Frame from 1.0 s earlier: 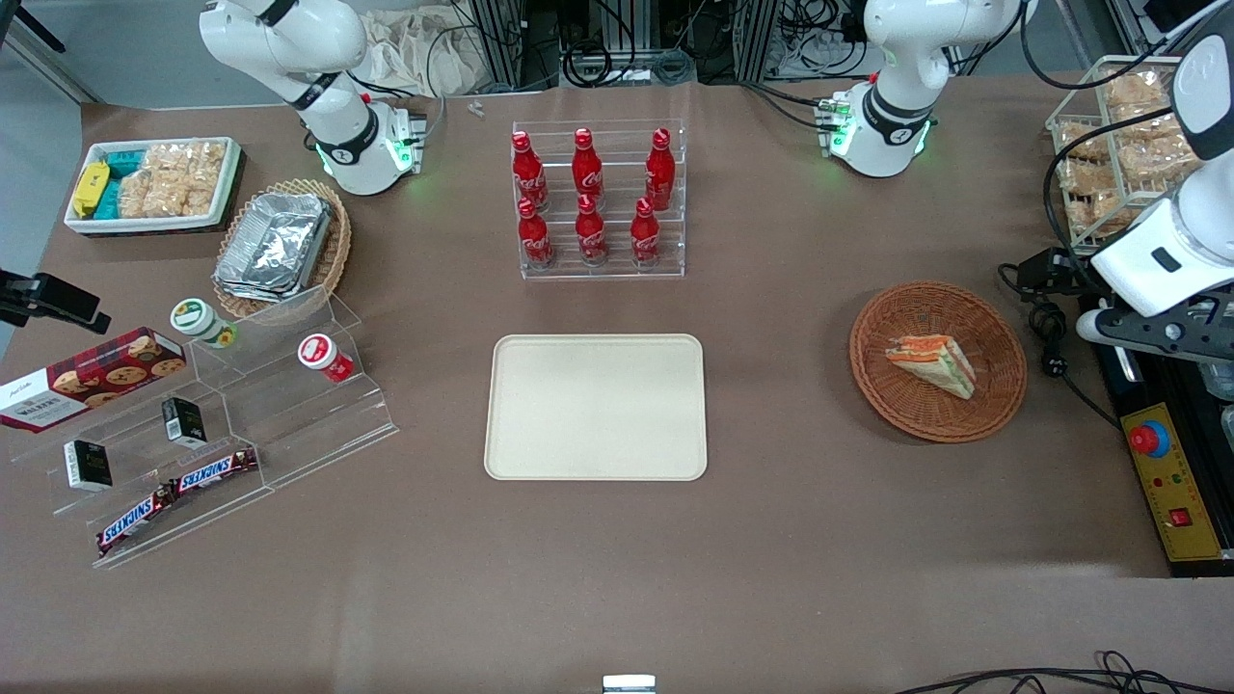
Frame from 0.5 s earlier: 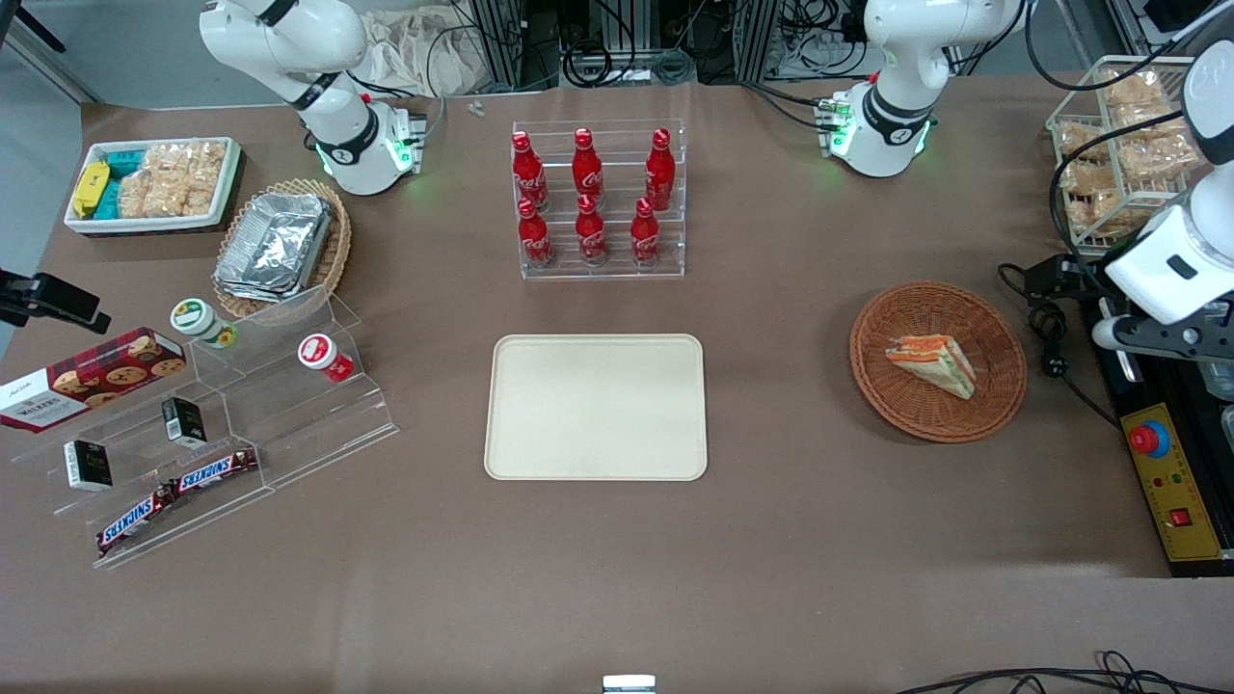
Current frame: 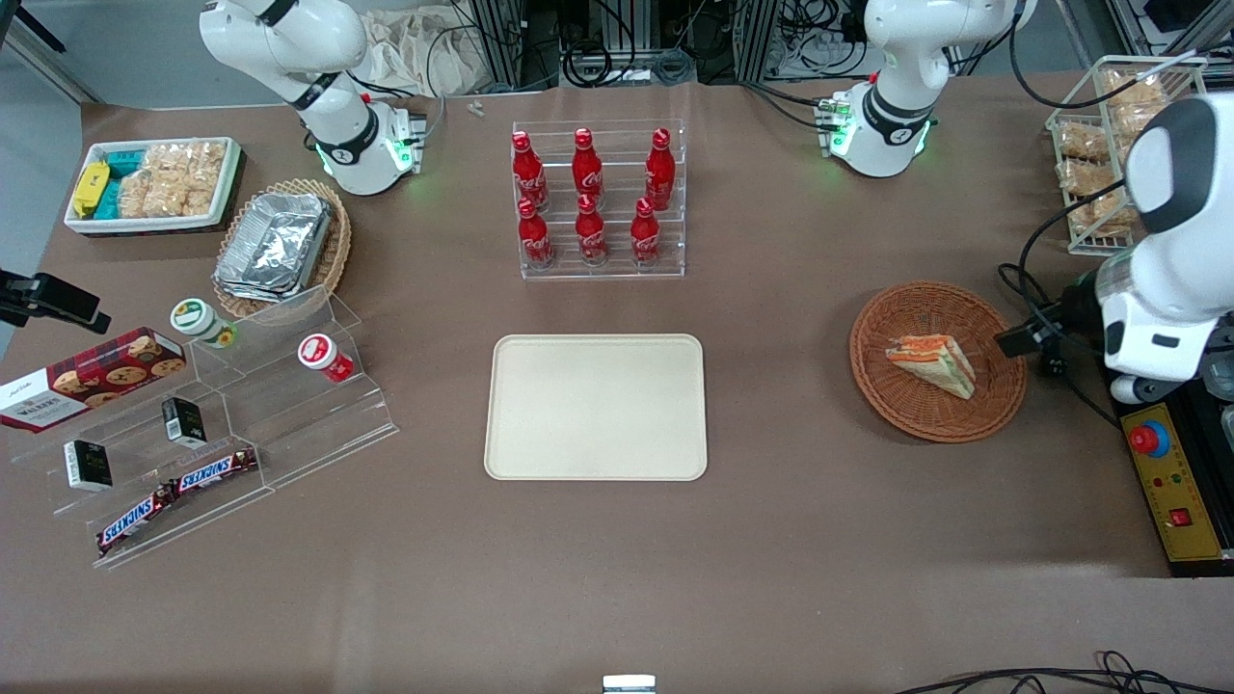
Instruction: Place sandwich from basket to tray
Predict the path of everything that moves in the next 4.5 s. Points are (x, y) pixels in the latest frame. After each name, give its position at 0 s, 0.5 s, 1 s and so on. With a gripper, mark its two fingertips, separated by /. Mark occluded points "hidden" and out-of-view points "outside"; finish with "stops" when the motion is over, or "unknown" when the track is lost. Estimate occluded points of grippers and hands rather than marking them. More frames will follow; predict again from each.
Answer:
triangular sandwich: (933, 362) (933, 362) (933, 362) (933, 362) (938, 359) (944, 355) hidden hidden hidden (665, 434)
right gripper: (1003, 332)/(1006, 353) (970, 346)/(968, 370) (955, 348)/(950, 379) (947, 347)/(941, 380) (952, 346)/(946, 375) (961, 345)/(955, 367) (874, 365)/(873, 388) (772, 387)/(775, 412) (670, 410)/(677, 437) (654, 420)/(662, 449)

